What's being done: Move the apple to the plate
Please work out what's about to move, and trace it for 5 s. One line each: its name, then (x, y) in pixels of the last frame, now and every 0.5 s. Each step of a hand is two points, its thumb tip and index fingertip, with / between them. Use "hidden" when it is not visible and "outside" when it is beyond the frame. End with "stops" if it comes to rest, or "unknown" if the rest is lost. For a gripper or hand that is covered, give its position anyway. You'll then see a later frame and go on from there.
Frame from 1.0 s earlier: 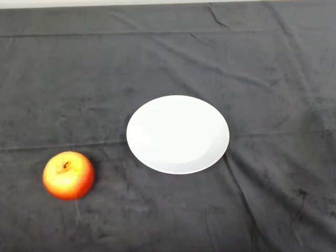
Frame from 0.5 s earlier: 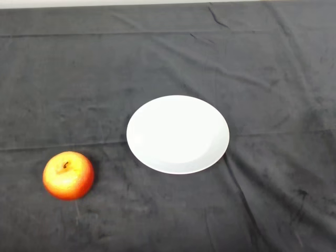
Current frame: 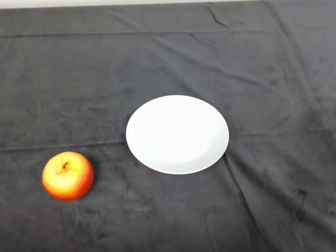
red and yellow apple: (68, 176) (68, 176) (68, 176) (68, 176) (71, 174) (81, 168) (103, 156) (111, 124) (134, 125) (150, 135) (154, 134)
black robot hand: outside outside (5, 179)/(0, 89) (34, 196)/(8, 94) (61, 203)/(53, 102) (92, 207)/(85, 115) (115, 188)/(134, 135) (126, 155)/(141, 99) (151, 152)/(159, 97) (165, 163)/(176, 109) (168, 162)/(173, 91)

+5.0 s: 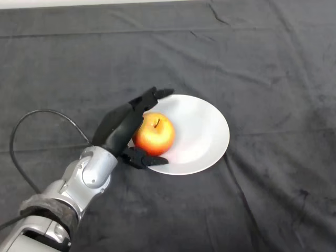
black robot hand: (168, 162)/(173, 91) (164, 163)/(158, 69) (111, 139)/(78, 35) (54, 109)/(0, 16) (8, 129)/(0, 47) outside outside outside outside outside outside

